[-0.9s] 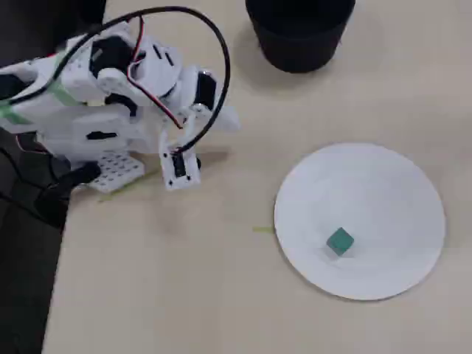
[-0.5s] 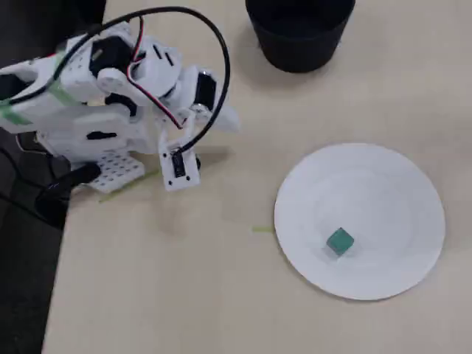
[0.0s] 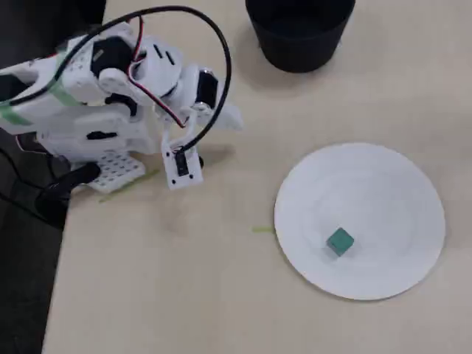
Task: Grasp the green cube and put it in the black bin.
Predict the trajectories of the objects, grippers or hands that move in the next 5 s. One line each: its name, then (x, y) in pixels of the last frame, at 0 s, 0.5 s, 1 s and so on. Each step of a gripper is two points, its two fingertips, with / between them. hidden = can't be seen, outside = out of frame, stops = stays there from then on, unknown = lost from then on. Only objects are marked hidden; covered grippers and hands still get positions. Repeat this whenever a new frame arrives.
white robot gripper: (241, 131)/(244, 126) (246, 78)/(251, 72) (282, 142)/(299, 145) (302, 181)/(326, 189) (311, 203)/(338, 213) (320, 225)/(350, 237) (328, 242)/(361, 257) (330, 243)/(353, 252) (333, 231)/(355, 240) outside outside

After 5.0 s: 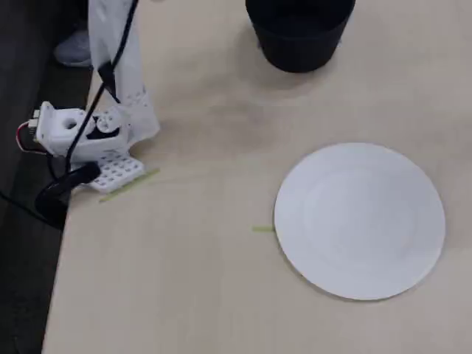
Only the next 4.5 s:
green cube: hidden (279, 0) (276, 2) (288, 38) stops
white robot gripper: outside outside (263, 3)/(288, 1) (263, 3)/(296, 2) (260, 72)/(268, 65) (237, 109)/(242, 103) (229, 131)/(232, 126) (228, 137)/(231, 133) stops

